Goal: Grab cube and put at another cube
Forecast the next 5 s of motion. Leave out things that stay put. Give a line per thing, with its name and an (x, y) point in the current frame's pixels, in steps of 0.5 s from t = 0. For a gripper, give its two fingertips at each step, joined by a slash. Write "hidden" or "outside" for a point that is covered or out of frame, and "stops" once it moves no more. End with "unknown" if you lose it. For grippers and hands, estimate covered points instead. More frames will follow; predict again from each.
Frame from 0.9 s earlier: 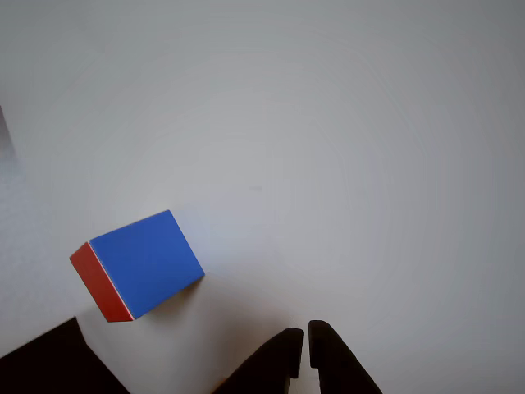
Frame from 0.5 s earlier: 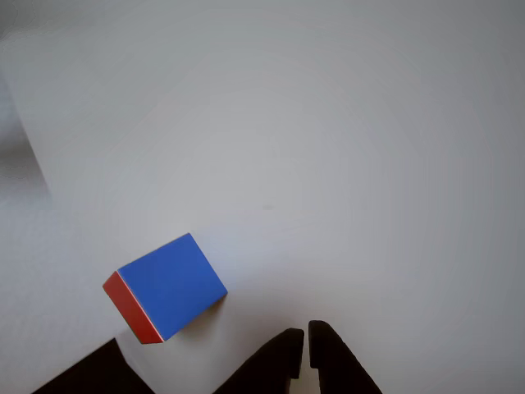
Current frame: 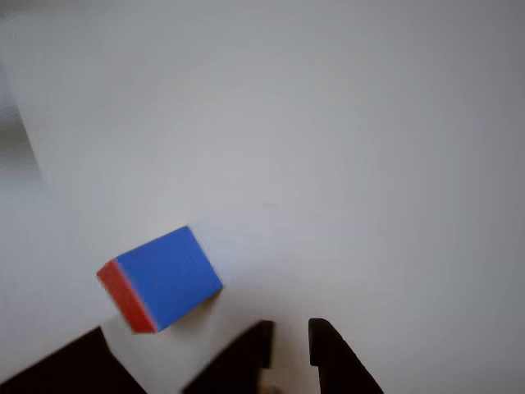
wooden cube with green face: (269, 392) (279, 300) (228, 223) (189, 223) (218, 262) (205, 282) (206, 329) (223, 340) stops
black robot gripper: (269, 321)/(315, 319) (167, 318)/(316, 320) (140, 318)/(317, 317) (98, 325)/(317, 316) (89, 328)/(317, 316) (85, 329)/(317, 316) (94, 328)/(318, 316) (135, 322)/(318, 317) stops

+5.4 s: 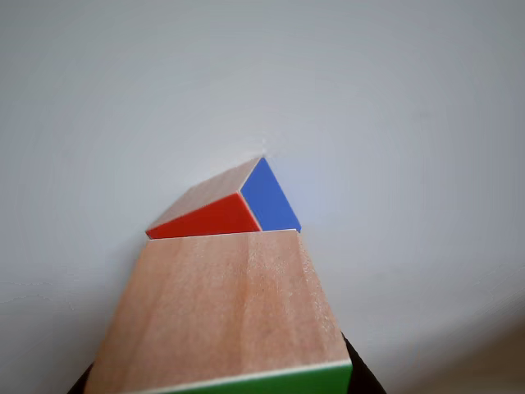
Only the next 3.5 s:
wooden cube with green face: (223, 340) (223, 340) (223, 340) (216, 341) (211, 334) (202, 279) (255, 150) (267, 227)
black robot gripper: (135, 322)/(318, 317) (135, 322)/(318, 317) (135, 322)/(318, 317) (125, 323)/(318, 316) (107, 325)/(317, 316) (64, 334)/(316, 315) (56, 337)/(316, 316) (65, 335)/(316, 317)

